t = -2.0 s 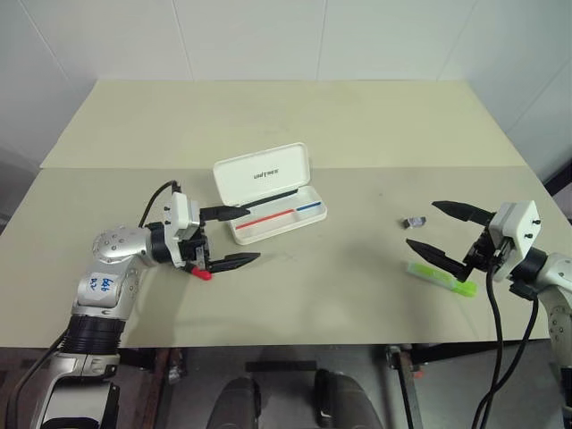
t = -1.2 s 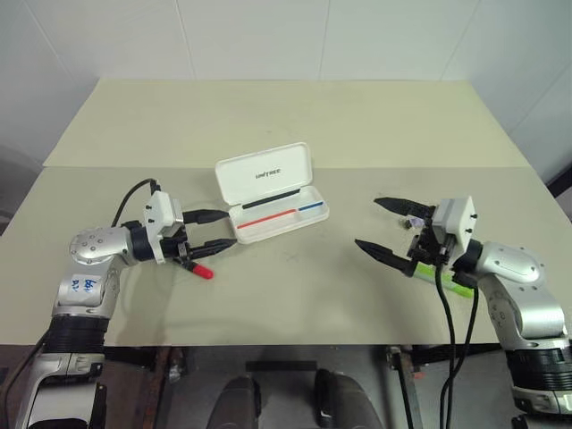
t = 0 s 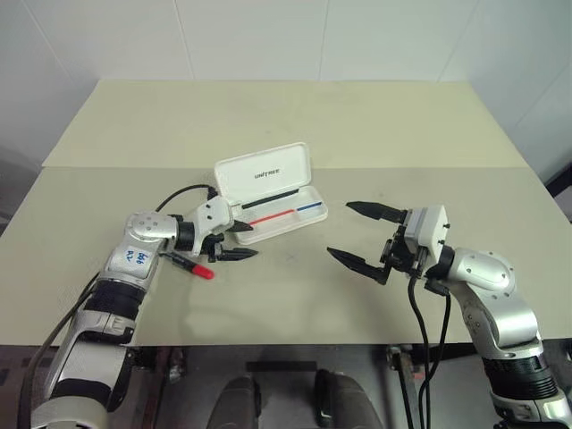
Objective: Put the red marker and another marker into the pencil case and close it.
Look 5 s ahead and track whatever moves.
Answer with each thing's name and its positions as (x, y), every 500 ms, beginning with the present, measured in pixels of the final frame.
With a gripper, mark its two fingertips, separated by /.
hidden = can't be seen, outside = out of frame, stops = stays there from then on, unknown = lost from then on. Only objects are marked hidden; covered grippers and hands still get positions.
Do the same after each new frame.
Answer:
white pencil case: (271, 193) (269, 192) (276, 194) (293, 228) (298, 234) stops
left gripper: (254, 229)/(258, 252) (258, 233)/(261, 249) (256, 233)/(258, 240) (260, 266)/(261, 273) (264, 272)/(264, 279) (273, 265)/(267, 294) (277, 262)/(272, 296) (253, 245)/(257, 281) (203, 230)/(228, 253) (165, 235)/(200, 237) (147, 246)/(190, 239)
right gripper: (346, 204)/(326, 248) (345, 202)/(325, 247) (345, 197)/(326, 242) (360, 203)/(342, 248) (388, 216)/(374, 265) (376, 228)/(368, 278) (367, 231)/(360, 279) (358, 239)/(358, 287) (357, 236)/(359, 284) stops

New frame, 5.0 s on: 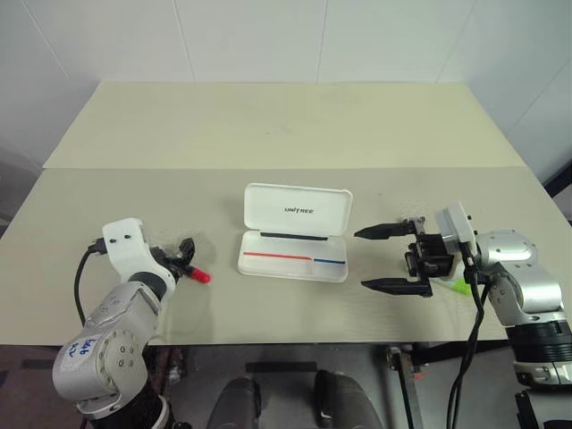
red marker: (181, 266) (181, 266) (181, 266) (181, 267) (181, 267) (166, 265) (168, 216) (241, 214) (287, 236) (299, 248) (294, 248)
left gripper: (147, 246)/(190, 239) (147, 254)/(187, 249) (146, 257)/(181, 251) (152, 258)/(181, 252) (157, 259)/(181, 254) (159, 259)/(171, 256) (162, 206)/(172, 203) (248, 201)/(252, 209) (298, 227)/(299, 238) (310, 236)/(310, 252) (307, 232)/(306, 253)
right gripper: (354, 235)/(361, 282) (353, 236)/(360, 283) (350, 237)/(357, 285) (348, 237)/(356, 286) (347, 237)/(355, 286) (345, 234)/(353, 284) (346, 232)/(352, 282) (362, 229)/(363, 279) (382, 232)/(376, 282) (391, 231)/(381, 281) (392, 230)/(381, 280)

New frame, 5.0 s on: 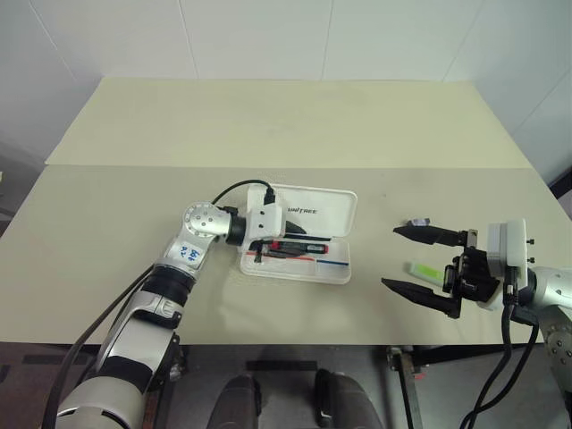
red marker: (294, 248) (293, 248) (292, 248) (292, 248) (291, 248) (286, 248) (285, 248) (287, 246) (285, 243) (283, 241) (286, 239)
green highlighter: (442, 281) (442, 281) (442, 281) (441, 281) (437, 281) (406, 265) (324, 260) (292, 265) (282, 265) (272, 265) (272, 265)
small wrapped eraser: (414, 223) (414, 223) (414, 223) (413, 222) (412, 222) (407, 220) (406, 219) (407, 219) (405, 218) stops
left gripper: (307, 232)/(306, 253) (311, 219)/(309, 259) (263, 218)/(259, 265) (233, 217)/(229, 264) (232, 213)/(229, 260) (234, 211)/(231, 259) (228, 220)/(228, 266) (221, 223)/(223, 267) (220, 222)/(222, 266) (218, 221)/(222, 265) (223, 219)/(227, 264)
right gripper: (392, 230)/(381, 280) (392, 234)/(382, 283) (413, 246)/(407, 285) (429, 260)/(423, 289) (440, 274)/(434, 293) (411, 258)/(407, 275) (331, 252)/(328, 271) (297, 253)/(296, 276) (285, 248)/(285, 276) (274, 243)/(275, 275) (283, 237)/(285, 278)

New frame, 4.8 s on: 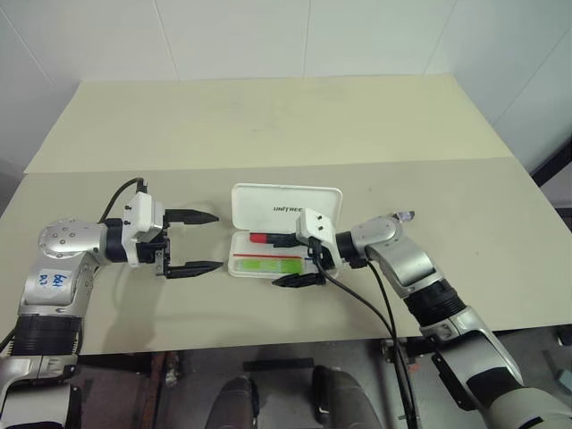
white pencil case: (286, 231) (292, 231) (288, 231) (285, 231) (282, 232) (276, 232) (274, 232) (278, 232) stops
small wrapped eraser: (403, 217) hidden hidden (403, 216) (400, 215) (394, 216) (392, 218) (358, 225) (325, 242) (318, 260) (316, 260)
left gripper: (219, 219)/(223, 264) (228, 220)/(231, 265) (245, 211)/(248, 258) (255, 206)/(258, 255) (257, 209)/(260, 257) (255, 208)/(260, 257) (255, 208)/(260, 256) (258, 212)/(262, 261) (263, 217)/(264, 265) stops
right gripper: (269, 241)/(272, 282) (304, 231)/(305, 272) (368, 215)/(359, 248) (404, 202)/(391, 231) (401, 200)/(391, 231) (388, 211)/(383, 227) (381, 216)/(379, 225) (348, 223)/(347, 231) (317, 239)/(316, 247) (311, 256)/(308, 265) (303, 235)/(294, 271)

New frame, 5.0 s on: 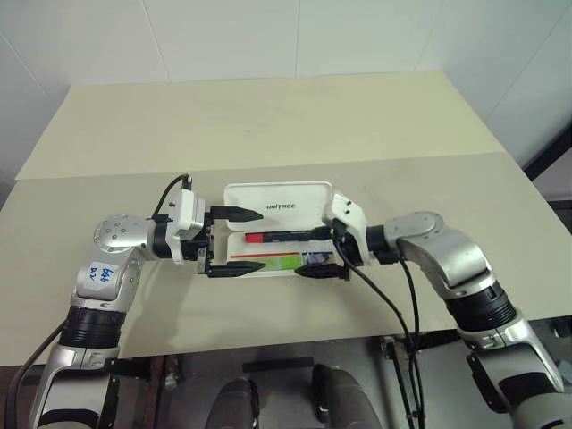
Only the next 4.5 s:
white pencil case: (280, 230) (280, 230) (280, 230) (282, 230) (284, 230) (288, 230) (290, 239) (292, 249) (292, 254) (291, 254)
left gripper: (264, 217)/(266, 265) (247, 214)/(252, 260) (234, 221)/(237, 250) (217, 200)/(218, 204) (208, 165)/(211, 169) (228, 197)/(230, 201) (243, 204)/(244, 208) (253, 227)/(254, 231) (264, 253)/(265, 256) (262, 250)/(262, 254)
right gripper: (303, 235)/(294, 271) (340, 222)/(333, 262) (367, 212)/(360, 255) (373, 210)/(365, 252) (370, 211)/(363, 253) (367, 211)/(359, 253) (367, 212)/(358, 254) (366, 212)/(357, 254) stops

